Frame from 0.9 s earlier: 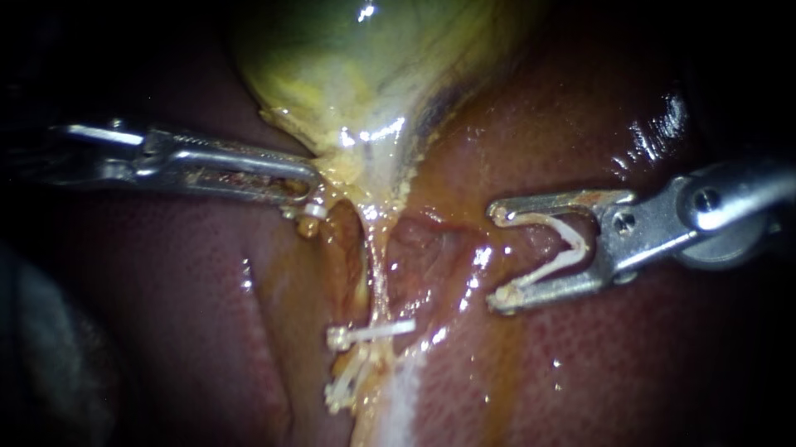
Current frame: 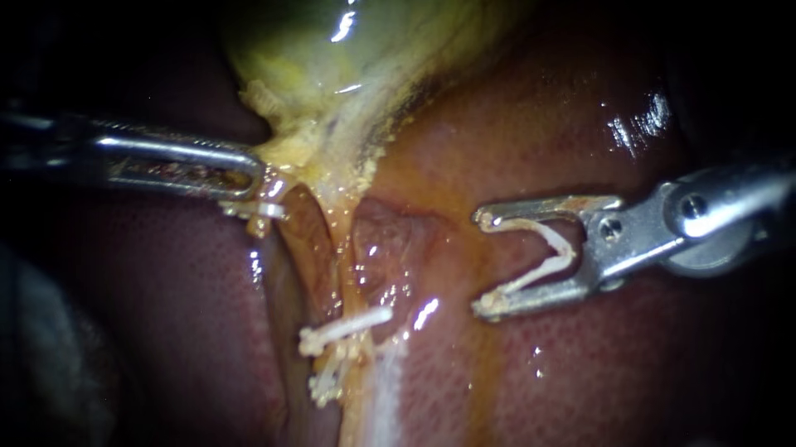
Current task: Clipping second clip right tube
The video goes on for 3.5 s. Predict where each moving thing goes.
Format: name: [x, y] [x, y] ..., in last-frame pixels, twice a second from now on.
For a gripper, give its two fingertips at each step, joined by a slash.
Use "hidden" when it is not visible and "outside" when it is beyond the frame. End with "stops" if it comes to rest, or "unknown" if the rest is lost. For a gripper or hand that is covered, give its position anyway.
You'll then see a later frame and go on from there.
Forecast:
white V-shaped surgical clip: [531, 260] [471, 275] [410, 290] [359, 308] [345, 339] [334, 355] [326, 353] [329, 350]
right gripper: [476, 215]/[475, 309] [422, 234]/[413, 322] [367, 254]/[351, 335] [319, 276]/[299, 352] [298, 309]/[289, 389] [280, 330]/[276, 404] [270, 346]/[268, 379] [273, 346]/[271, 370]

